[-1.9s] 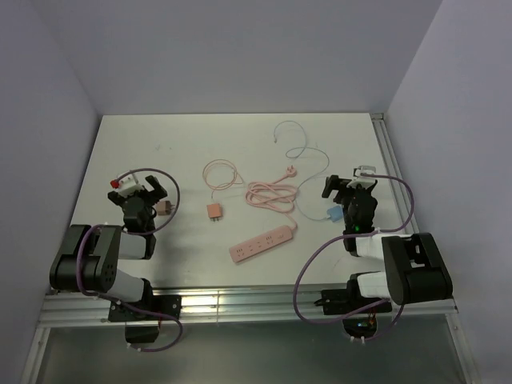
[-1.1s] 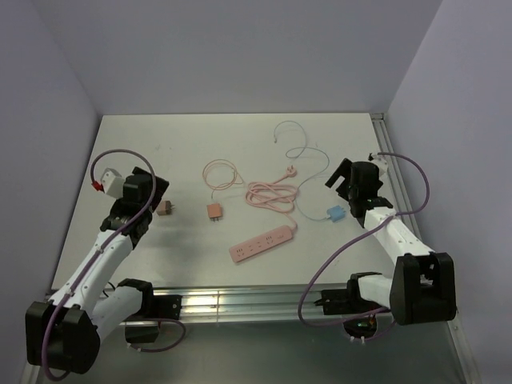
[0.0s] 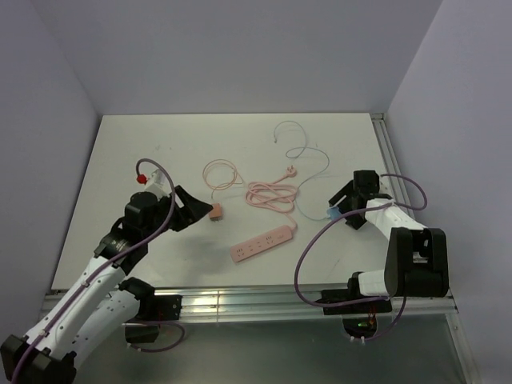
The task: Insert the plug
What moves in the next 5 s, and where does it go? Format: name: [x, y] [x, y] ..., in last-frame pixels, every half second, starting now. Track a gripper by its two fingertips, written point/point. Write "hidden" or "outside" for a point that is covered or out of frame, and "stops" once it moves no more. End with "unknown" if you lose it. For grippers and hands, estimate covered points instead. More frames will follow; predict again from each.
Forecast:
blue charger plug: [335, 214] [332, 211] [341, 205] [344, 205] [343, 209] [342, 211] [342, 211] hidden hidden hidden hidden
robot's left gripper: [198, 214]/[211, 207] [231, 224]/[244, 222] [252, 221]/[264, 221] [246, 231]/[263, 232] [247, 222]/[268, 231] [258, 230]/[273, 241] [267, 250]/[272, 252] [262, 240]/[266, 242] stops
robot's right gripper: [332, 206]/[347, 221] [331, 205]/[339, 214] [340, 197]/[350, 205] [344, 193]/[358, 204] [331, 188]/[349, 200] [323, 186]/[340, 196] [318, 190]/[333, 198] [280, 208]/[292, 215] [267, 201]/[278, 214] [276, 194]/[286, 210] [262, 192]/[270, 210]

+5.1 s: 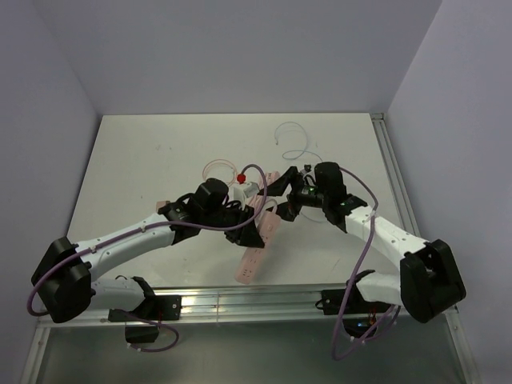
pink power strip: [258, 248] [253, 244] [265, 218] [272, 229] [275, 237] [273, 241] [274, 242] [271, 240] stops
robot's left gripper: [259, 242]/[263, 245] [254, 239]/[259, 241] [265, 211]/[269, 210] [269, 229]/[274, 227] [273, 236]/[276, 233] [271, 240]/[274, 237] [271, 240]/[275, 237] [254, 251]/[265, 244] [217, 247]/[227, 240] [210, 245]/[223, 239] [211, 244]/[227, 238]
robot's right gripper: [259, 192]/[265, 210] [249, 187]/[249, 187] [258, 154]/[259, 154] [263, 179]/[263, 179] [258, 174]/[278, 174] [265, 212]/[283, 212] [265, 216]/[276, 217] [262, 215]/[273, 214] [260, 219]/[272, 216] [257, 217]/[274, 214] [286, 187]/[306, 189]

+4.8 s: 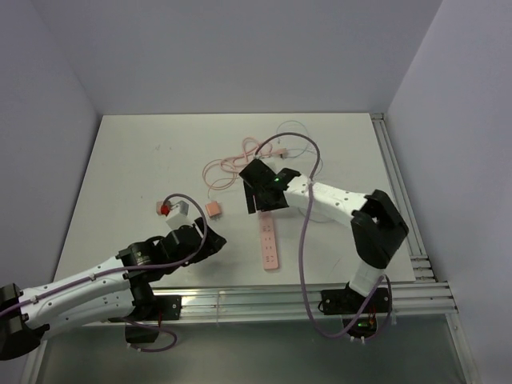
blue charger plug: hidden [342, 211] [340, 211] [339, 210] hidden [260, 212] [258, 219] [257, 219] [261, 205] [266, 190] [265, 191]
robot's left gripper: [210, 246]/[224, 240] [218, 241]/[234, 237] [224, 240]/[239, 238] [234, 218]/[246, 216] [245, 204]/[256, 201] [244, 204]/[255, 201] [248, 214]/[258, 211] [257, 215]/[260, 214] [253, 195]/[256, 194] [260, 186]/[263, 184] [259, 189]/[260, 187]
robot's right gripper: [256, 208]/[277, 205] [333, 202]/[352, 210] [334, 211]/[351, 219] [327, 201]/[339, 205] [278, 197]/[289, 192] [258, 222]/[266, 212] [257, 227]/[265, 217] [258, 229]/[266, 219] [265, 211]/[283, 204] [255, 216]/[262, 216] [269, 201]/[272, 203]

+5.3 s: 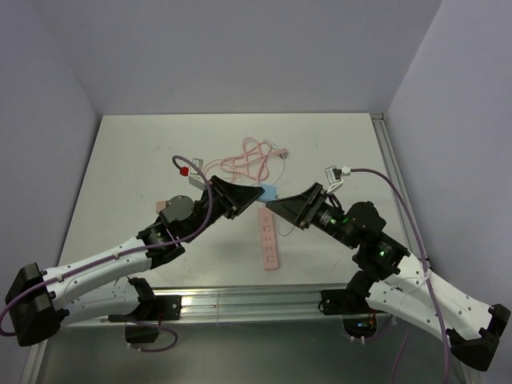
blue charger plug: [267, 193] [267, 193] [268, 195] [268, 195] [270, 198] [268, 208] hidden hidden hidden hidden hidden
robot's left gripper: [260, 191]/[262, 188] [260, 192]/[262, 189] [262, 195]/[263, 193] [260, 197]/[261, 194] [230, 212]/[241, 201] [230, 233]/[233, 231] [241, 239]/[242, 238] [242, 242]/[244, 241] [243, 243]/[246, 241] [237, 246]/[239, 245] [223, 246]/[231, 239]
robot's right gripper: [268, 202]/[271, 205] [268, 201]/[273, 204] [269, 198]/[273, 201] [268, 197]/[271, 199] [272, 189]/[279, 190] [267, 220]/[276, 219] [266, 226]/[275, 224] [264, 227]/[273, 225] [263, 227]/[272, 225] [261, 230]/[270, 228] [255, 230]/[271, 226]

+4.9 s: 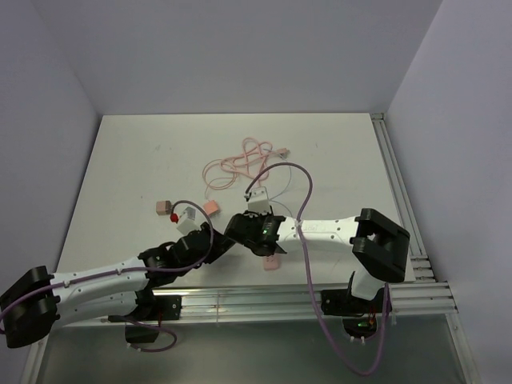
orange charger plug with cable: [211, 207] [211, 207] [211, 207] [211, 207] [211, 207] [216, 203] [251, 222] hidden [258, 232] hidden [266, 181]
robot's left gripper: [227, 245]/[234, 240] [211, 243]/[225, 232] [197, 210]/[216, 200] [202, 204]/[220, 197] [205, 208]/[217, 204] [208, 195]/[220, 192] [247, 212]/[257, 218] [259, 228]/[270, 238] [256, 226]/[266, 237] [259, 232]/[268, 244] [234, 215]/[255, 232]
robot's right gripper: [261, 228]/[269, 226] [242, 232]/[264, 227] [266, 232]/[286, 228] [279, 236]/[298, 232] [280, 236]/[300, 232] [275, 237]/[294, 233] [259, 221]/[272, 218] [261, 226]/[274, 224] [261, 231]/[272, 229] [252, 239]/[261, 237] [258, 218]/[265, 216]

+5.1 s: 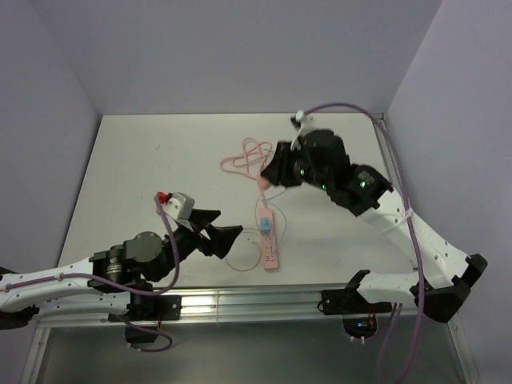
orange charger plug with cable: [266, 181] [311, 90] hidden hidden [262, 242] [253, 248] [252, 257] [247, 250] [242, 231] [243, 226] [242, 226]
robot's left gripper: [221, 212]/[243, 226] [218, 222]/[238, 231] [224, 236]/[244, 238] [220, 240]/[237, 237] [222, 243]/[237, 239] [236, 249]/[241, 253] [246, 255]/[249, 266] [249, 256]/[250, 259] [238, 228]/[242, 232] [242, 223]/[247, 228] [244, 224]/[249, 229]
robot's right gripper: [263, 174]/[271, 173] [311, 89]/[322, 89] [285, 194]/[293, 191] [271, 219]/[279, 216] [256, 239]/[263, 233] [248, 247]/[251, 241] [246, 258]/[247, 252] [244, 253]/[249, 242] [252, 223]/[269, 221] [242, 218]/[260, 217] [239, 224]/[256, 221]

